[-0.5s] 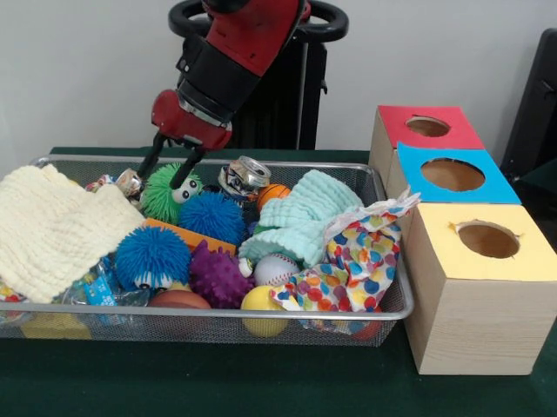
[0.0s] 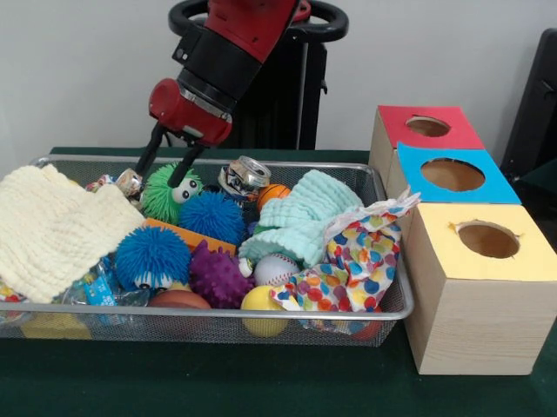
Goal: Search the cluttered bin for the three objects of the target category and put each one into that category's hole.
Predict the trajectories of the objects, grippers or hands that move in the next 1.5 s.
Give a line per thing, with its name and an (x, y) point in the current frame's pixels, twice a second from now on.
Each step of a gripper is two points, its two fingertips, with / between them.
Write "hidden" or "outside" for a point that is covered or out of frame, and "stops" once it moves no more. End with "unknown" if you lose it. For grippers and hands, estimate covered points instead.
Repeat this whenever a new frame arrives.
gripper: (165, 182)/(142, 174) (165, 192)/(141, 183) (143, 194)/(117, 184) (132, 197)/(109, 188)

